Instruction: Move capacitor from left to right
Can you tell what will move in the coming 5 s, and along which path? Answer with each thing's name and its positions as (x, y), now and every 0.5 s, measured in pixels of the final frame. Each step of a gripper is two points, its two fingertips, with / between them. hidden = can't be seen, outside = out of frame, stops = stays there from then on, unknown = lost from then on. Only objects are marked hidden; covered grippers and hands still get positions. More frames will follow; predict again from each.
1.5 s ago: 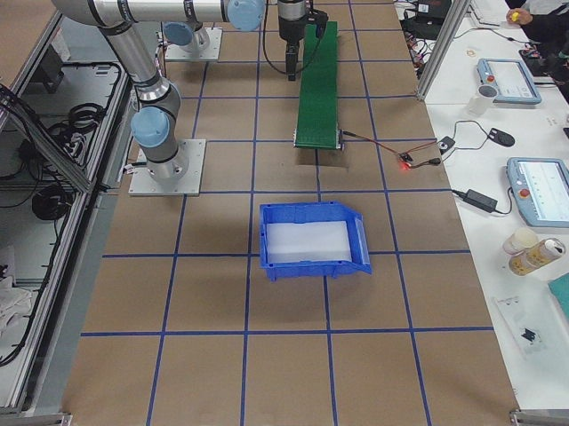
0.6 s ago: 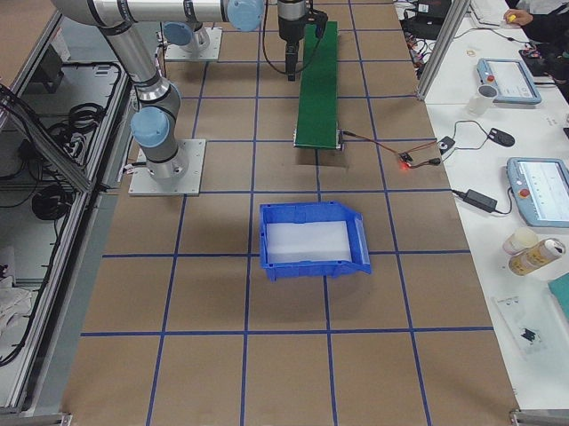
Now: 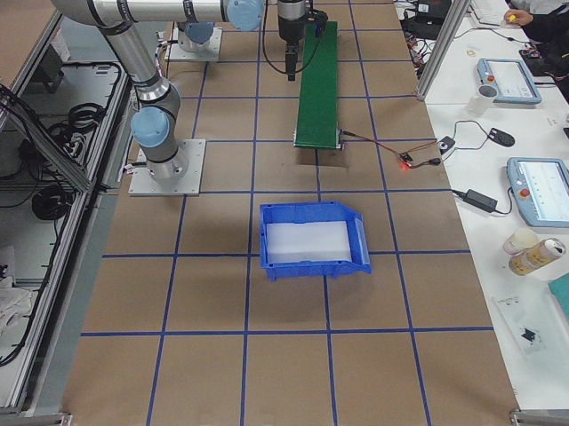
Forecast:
robot's left gripper: outside outside outside outside outside outside outside outside outside/(276, 1) outside/(275, 1) outside

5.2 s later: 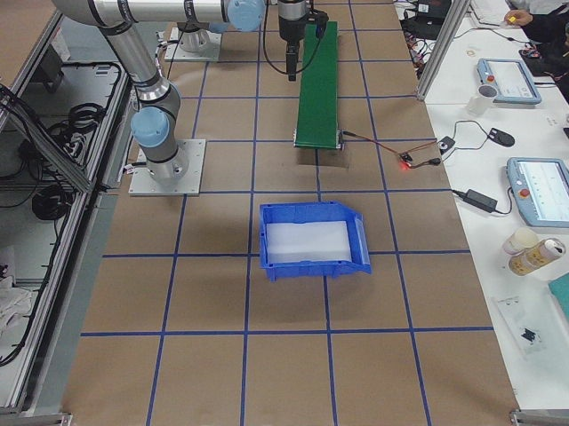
robot's left gripper: outside outside outside (316, 14)/(317, 17) (321, 26)/(321, 30) (323, 29)/(323, 32) (328, 20)/(329, 29) (310, 1)/(313, 11) outside stops
robot's right gripper: (295, 65)/(292, 81) (295, 65)/(292, 81) (295, 65)/(292, 81) (295, 65)/(292, 81) (295, 65)/(292, 81) (295, 65)/(292, 81) (302, 71)/(300, 88) (312, 88)/(311, 104) (314, 97)/(313, 115) (318, 107)/(320, 126) (314, 110)/(316, 131)

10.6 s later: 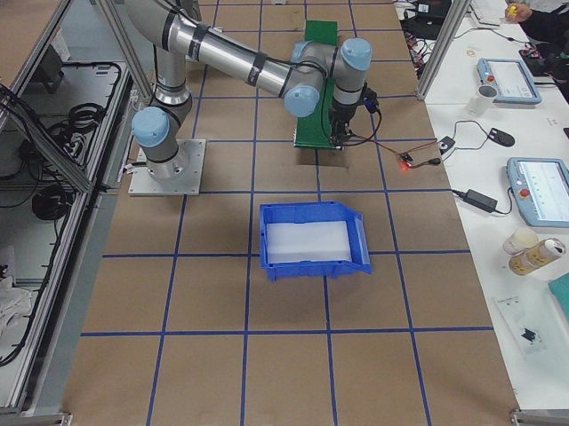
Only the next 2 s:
small dark cylindrical capacitor: (337, 141) (330, 197) (326, 229) (323, 237) (320, 245)
robot's right gripper: (332, 134)/(335, 141) (333, 189)/(339, 196) (321, 232)/(327, 240) (317, 239)/(325, 248) (316, 194)/(336, 213)

